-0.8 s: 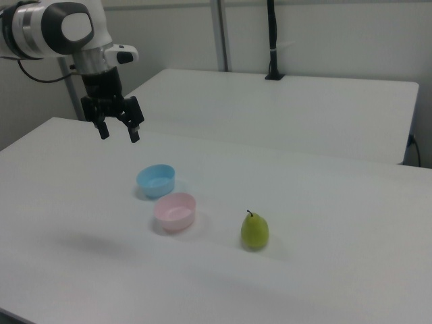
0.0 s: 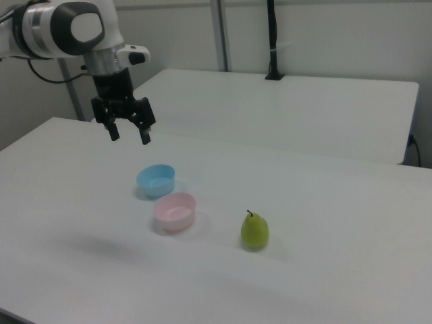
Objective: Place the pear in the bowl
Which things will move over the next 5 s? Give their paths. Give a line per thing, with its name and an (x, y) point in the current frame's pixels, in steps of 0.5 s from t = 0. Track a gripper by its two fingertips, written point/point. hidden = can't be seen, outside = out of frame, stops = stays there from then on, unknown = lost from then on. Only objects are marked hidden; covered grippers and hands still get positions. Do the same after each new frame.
green pear: (254, 231) (254, 231) (254, 231) (255, 231) (257, 231) (244, 221) (224, 206) (204, 191) (191, 197) (180, 208) (175, 212)
gripper: (145, 143)/(117, 139) (196, 149)/(164, 146) (252, 184)/(218, 179) (266, 213)/(232, 207) (273, 234)/(241, 230) (269, 233)/(246, 231) (262, 214)/(239, 212) (217, 195)/(196, 193) (181, 195)/(162, 192) (182, 205)/(164, 203) (188, 201)/(161, 197)

